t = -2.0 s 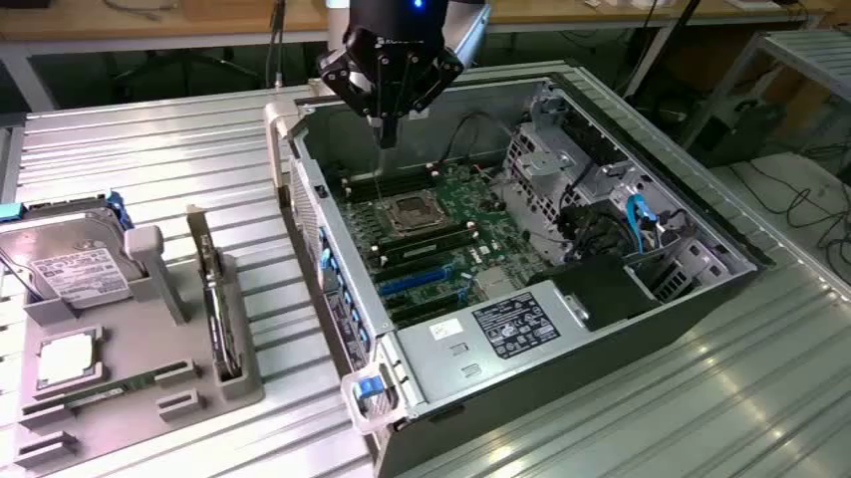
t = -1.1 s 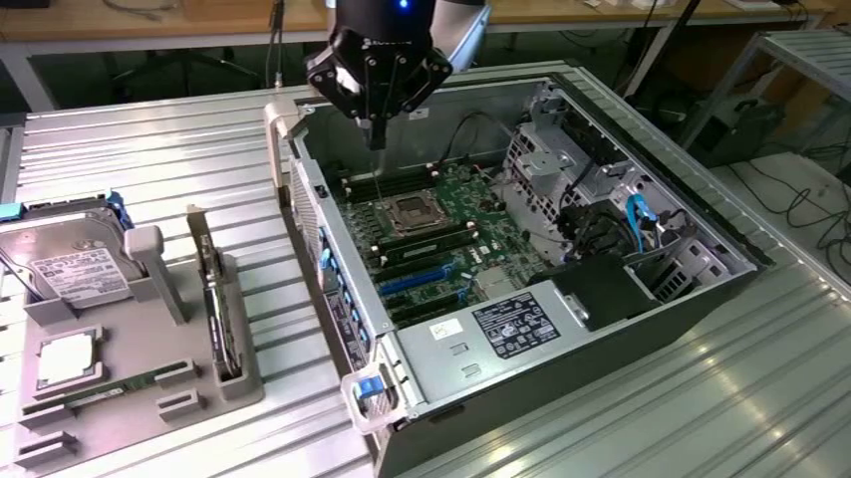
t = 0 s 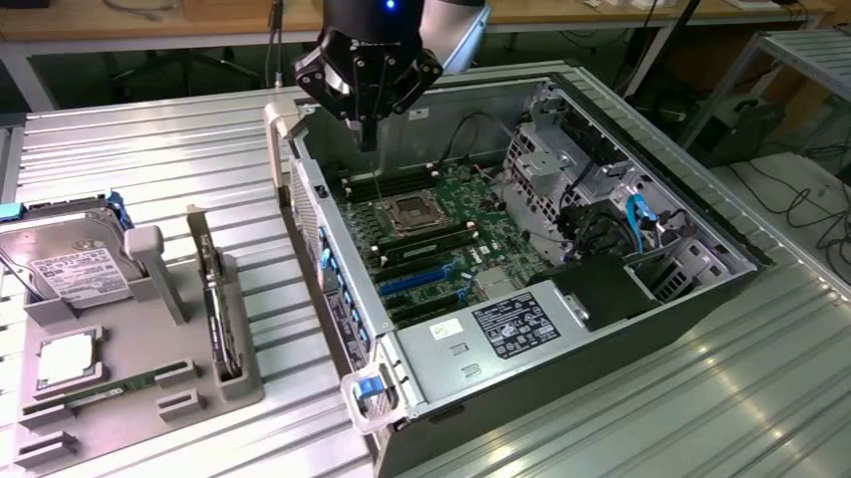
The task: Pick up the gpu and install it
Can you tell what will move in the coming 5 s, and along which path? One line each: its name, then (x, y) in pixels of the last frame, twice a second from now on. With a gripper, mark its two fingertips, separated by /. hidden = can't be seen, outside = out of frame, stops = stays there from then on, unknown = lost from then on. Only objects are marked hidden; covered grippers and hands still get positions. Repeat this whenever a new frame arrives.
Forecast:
gripper: (366, 146)/(366, 146) (363, 146)/(362, 146) (359, 147)/(359, 147) (357, 148)/(356, 148) (354, 148)/(353, 148) (351, 149)/(350, 149) (348, 150)/(347, 150) (345, 150)/(345, 150) (342, 151)/(341, 151) stops

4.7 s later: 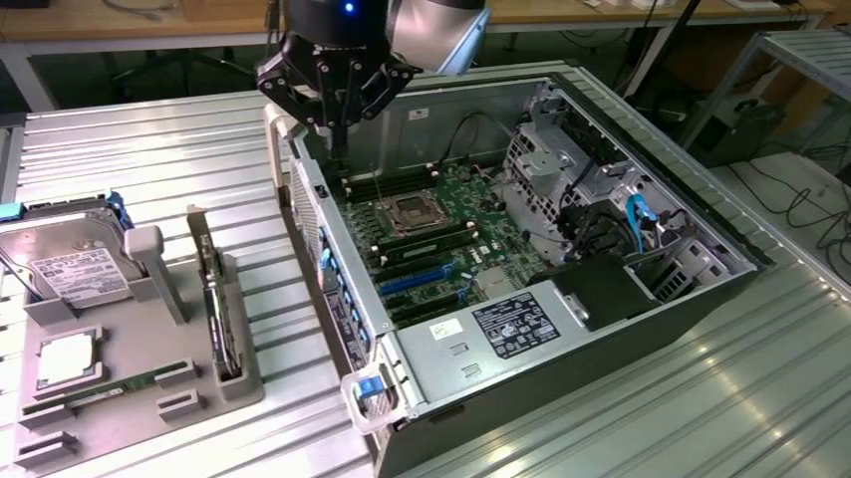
gripper: (338, 152)/(338, 152) (335, 153)/(334, 153) (330, 154)/(330, 154) (327, 155)/(327, 155) (324, 156)/(323, 156) (321, 156)/(321, 156) (319, 157)/(318, 157) (316, 158)/(315, 158) (314, 158)/(313, 158) stops

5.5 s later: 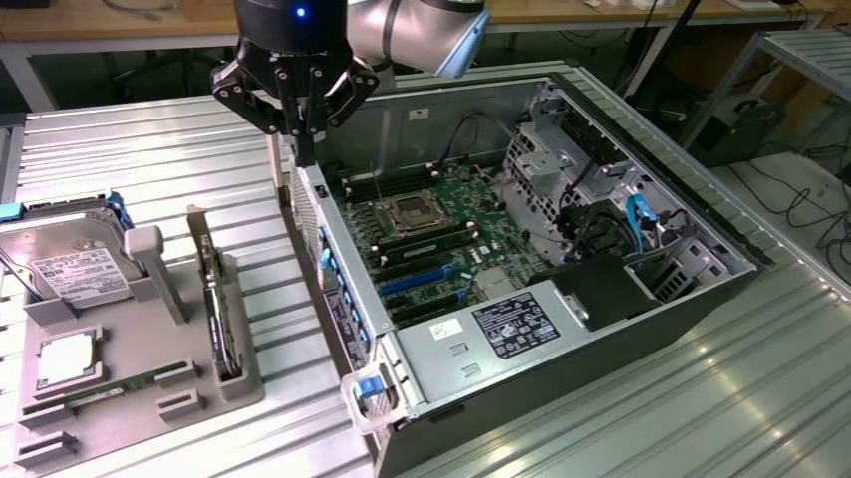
gripper: (306, 160)/(306, 160) (304, 161)/(303, 161) (297, 163)/(296, 163) (289, 166)/(288, 166) (277, 168)/(277, 168) (268, 170)/(267, 171) (261, 172)/(260, 172) (231, 179)/(230, 179) (222, 182)/(221, 182) (213, 184)/(213, 184) (203, 187)/(203, 187)

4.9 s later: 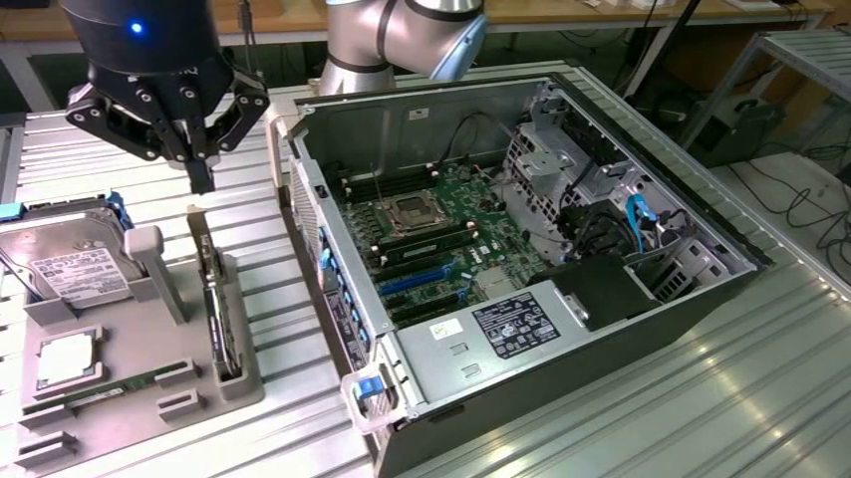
gripper: (205, 187)/(204, 187) (200, 188)/(199, 188) (200, 188)/(199, 188) (200, 188)/(199, 188) (200, 188)/(199, 188) (210, 187)/(188, 190) (223, 184)/(174, 191) (233, 182)/(161, 194) (232, 185)/(161, 200) (225, 192)/(153, 207) (218, 195)/(146, 210)

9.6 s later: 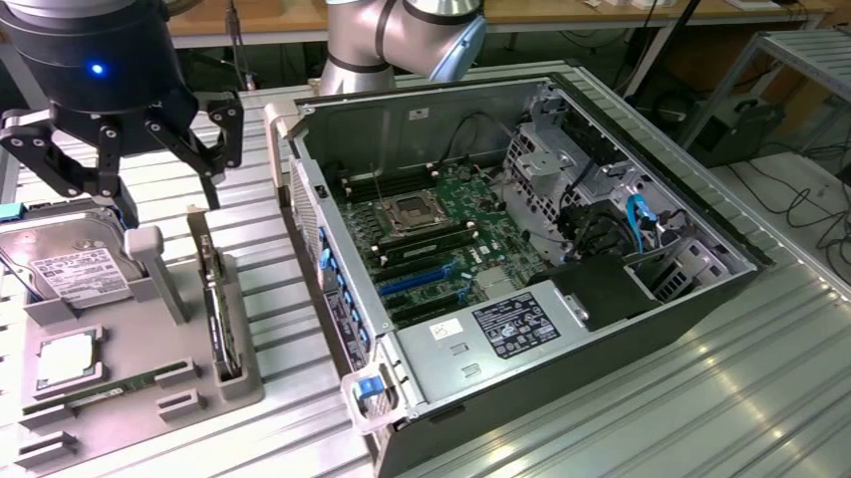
gripper: (210, 203)/(138, 219) (211, 205)/(139, 220) (212, 208)/(140, 224) (213, 211)/(140, 227) (213, 215)/(141, 231) (214, 218)/(142, 235) (215, 223)/(143, 240) (217, 231)/(144, 248) (218, 234)/(145, 252) stops

